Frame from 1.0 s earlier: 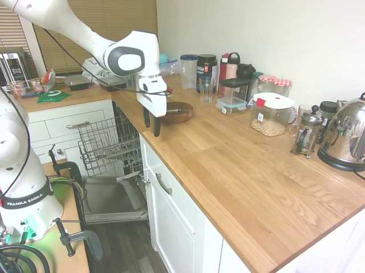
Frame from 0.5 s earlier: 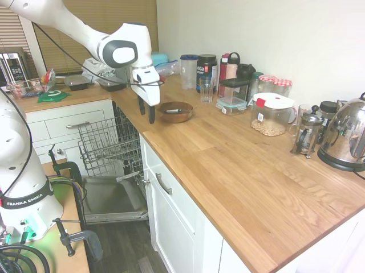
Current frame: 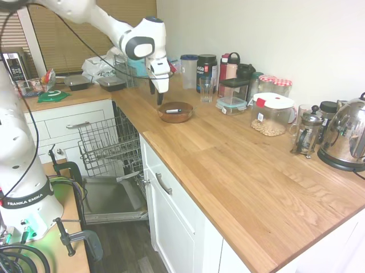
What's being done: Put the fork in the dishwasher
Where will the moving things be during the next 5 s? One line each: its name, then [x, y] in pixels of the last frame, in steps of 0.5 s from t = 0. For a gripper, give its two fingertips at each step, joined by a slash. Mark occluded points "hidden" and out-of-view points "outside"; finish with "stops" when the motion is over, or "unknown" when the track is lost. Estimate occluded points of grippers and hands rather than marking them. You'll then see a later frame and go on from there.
silver fork: [177, 111] [177, 111] [177, 111] [177, 111] [178, 110] [179, 107] [155, 89] [120, 87] [108, 100] [109, 108] [109, 113]
gripper: [159, 104]/[153, 94] [168, 108]/[165, 99] [177, 113]/[177, 105] [179, 114]/[180, 107] [180, 114]/[180, 110] [181, 113]/[181, 112] [166, 87]/[166, 87] [112, 90]/[112, 90] [107, 111]/[107, 111] [106, 117]/[106, 117] [108, 115]/[108, 115]

